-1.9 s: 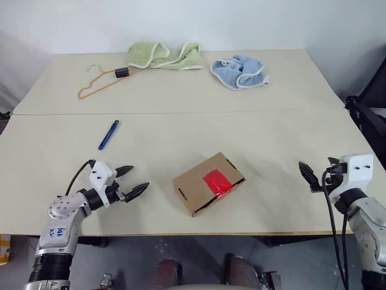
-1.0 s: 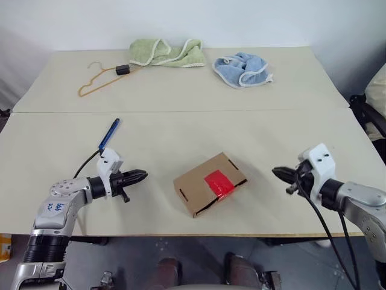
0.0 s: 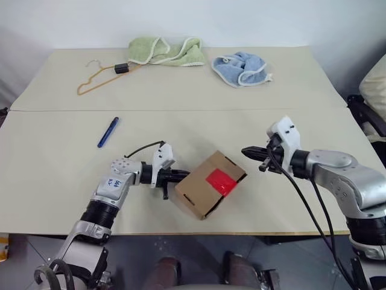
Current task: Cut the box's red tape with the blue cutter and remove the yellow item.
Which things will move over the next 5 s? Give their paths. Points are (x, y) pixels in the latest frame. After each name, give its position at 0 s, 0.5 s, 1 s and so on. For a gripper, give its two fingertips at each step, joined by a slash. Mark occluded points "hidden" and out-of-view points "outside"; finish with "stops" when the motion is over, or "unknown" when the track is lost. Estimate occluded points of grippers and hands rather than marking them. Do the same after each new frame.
cardboard box with red tape: (210, 184) (210, 184) (215, 178) (226, 178) (226, 178) (225, 176) (227, 173) (226, 172) (225, 170) (227, 167) (229, 167)
left gripper: (191, 173)/(192, 176) (191, 172)/(191, 174) (195, 174)/(195, 177) (203, 178)/(203, 181) (197, 177)/(197, 179) (191, 174)/(191, 176) (182, 168)/(182, 171) (187, 157)/(187, 160) (195, 154)/(195, 156) (198, 153)/(198, 156) (198, 151)/(198, 153)
right gripper: (241, 152)/(242, 149) (245, 183)/(246, 180) (239, 168)/(241, 166) (232, 144)/(233, 141) (250, 163)/(251, 161) (258, 160)/(259, 158) (273, 149)/(274, 146) (278, 170)/(279, 167) (257, 183)/(258, 180) (255, 178)/(256, 176) (270, 182)/(271, 180)

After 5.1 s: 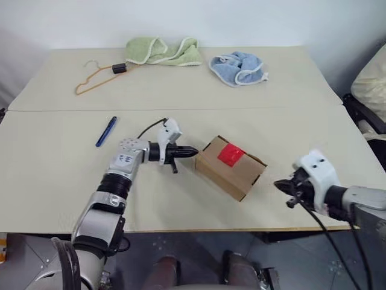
cardboard box with red tape: (230, 167) (230, 167) (230, 167) (230, 167) (230, 167) (228, 167) (226, 167) (224, 166) (223, 166) (221, 166) (219, 166)
blue cutter: (106, 132) (106, 132) (106, 132) (106, 132) (107, 132) (106, 132) (103, 134) (112, 143) (145, 172) (139, 182) (139, 185)
left gripper: (198, 150)/(198, 152) (163, 123)/(177, 135) (96, 119)/(115, 121) (94, 130)/(109, 133) (99, 133)/(109, 136) (101, 135)/(107, 138) (100, 137)/(104, 139) (109, 145)/(112, 148) (141, 170)/(142, 175) (135, 180)/(135, 185) (136, 182)/(136, 187)
right gripper: (274, 184)/(275, 181) (282, 147)/(302, 131) (256, 143)/(272, 121) (252, 142)/(266, 120) (252, 144)/(267, 123) (253, 145)/(267, 124) (253, 148)/(267, 127) (254, 147)/(269, 124) (192, 174)/(196, 156) (165, 178)/(168, 173) (155, 184)/(157, 178)

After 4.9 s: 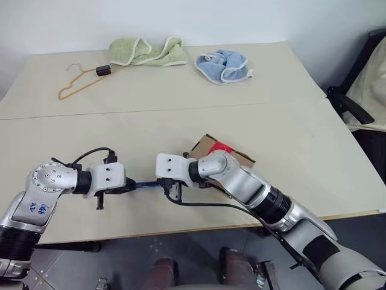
blue cutter: (139, 185) (139, 185) (139, 185) (138, 186) (134, 189) (131, 191) stops
left gripper: (136, 182)/(136, 187) (136, 182)/(136, 187) (136, 182)/(136, 187) (134, 184)/(134, 189) (131, 186)/(131, 191) (128, 189)/(128, 194) (125, 190)/(125, 195) stops
right gripper: (157, 184)/(159, 178) (148, 185)/(150, 181) (155, 184)/(157, 180) (154, 186)/(156, 182) (150, 188)/(151, 184) (146, 190)/(147, 187) (141, 192)/(142, 188) (137, 192)/(138, 188) (137, 191)/(138, 188) (146, 188)/(147, 184) (144, 191)/(145, 187)

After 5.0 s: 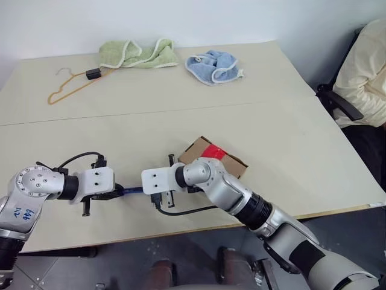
blue cutter: (129, 190) (130, 190) (130, 190) (130, 190) (129, 190) (131, 157) (153, 129) (170, 117) (173, 119) (192, 116) (222, 111)
left gripper: (124, 188)/(124, 194) (125, 188)/(125, 193) (126, 187)/(126, 193) (126, 187)/(126, 193) (126, 187)/(126, 193) (127, 155)/(128, 160) (150, 128)/(152, 133) (168, 115)/(171, 121) (171, 116)/(174, 122) (172, 116)/(177, 124) (173, 116)/(181, 127)
right gripper: (144, 191)/(145, 187) (141, 190)/(142, 187) (142, 191)/(143, 187) (135, 191)/(135, 188) (129, 192)/(130, 188) (160, 158)/(161, 155) (172, 127)/(182, 119) (173, 114)/(187, 106) (177, 119)/(181, 114) (195, 117)/(198, 113) (225, 113)/(229, 108)

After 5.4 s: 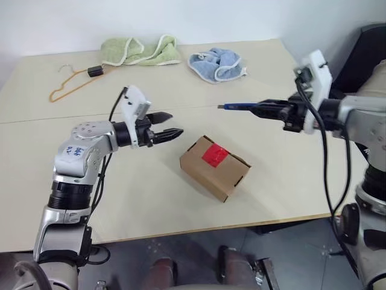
cardboard box with red tape: (215, 168) (216, 168) (219, 168) (222, 168) (224, 169) (226, 169) stops
blue cutter: (246, 107) (244, 130) (239, 139) (242, 140) (247, 143) (251, 146) (250, 146) (252, 147) (262, 154) (271, 150) (287, 145)
left gripper: (173, 116)/(184, 130) (196, 146)/(198, 152) (204, 160)/(203, 163) (206, 162)/(206, 165) (209, 162)/(209, 165) (211, 163)/(210, 166) (211, 163)/(210, 166) (213, 163)/(212, 167) stops
right gripper: (249, 109)/(253, 105) (246, 132)/(250, 127) (238, 142)/(242, 136) (241, 143)/(245, 137) (247, 146)/(252, 140) (253, 150)/(258, 143) (252, 150)/(257, 143) (255, 153)/(261, 144) (267, 162)/(274, 152) (281, 157)/(288, 147) (293, 154)/(301, 148)

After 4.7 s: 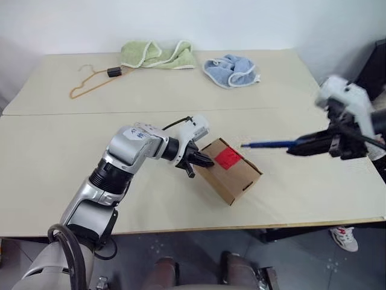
cardboard box with red tape: (227, 171) (227, 171) (225, 169) (225, 169) (225, 169) (227, 168) (227, 168) (225, 167) (223, 165) stops
blue cutter: (274, 144) (296, 146) (293, 160) (291, 164) (292, 164) hidden hidden hidden (289, 161) stops
left gripper: (214, 163)/(213, 165) (214, 162)/(213, 165) (213, 161)/(212, 163) (200, 156)/(199, 159) (187, 158)/(187, 161) (202, 176)/(201, 179) (198, 171)/(198, 173) (185, 163)/(184, 166) (171, 156)/(170, 159) (206, 140)/(205, 142) (214, 155)/(213, 157)
right gripper: (286, 152)/(294, 141) (297, 156)/(305, 152) (296, 162)/(312, 154) (282, 156)/(304, 140) (254, 159)/(266, 145) (249, 161)/(252, 156) (254, 162)/(257, 157) (265, 157)/(271, 151) (275, 153)/(285, 144) (248, 146)/(269, 134) (241, 153)/(264, 144)

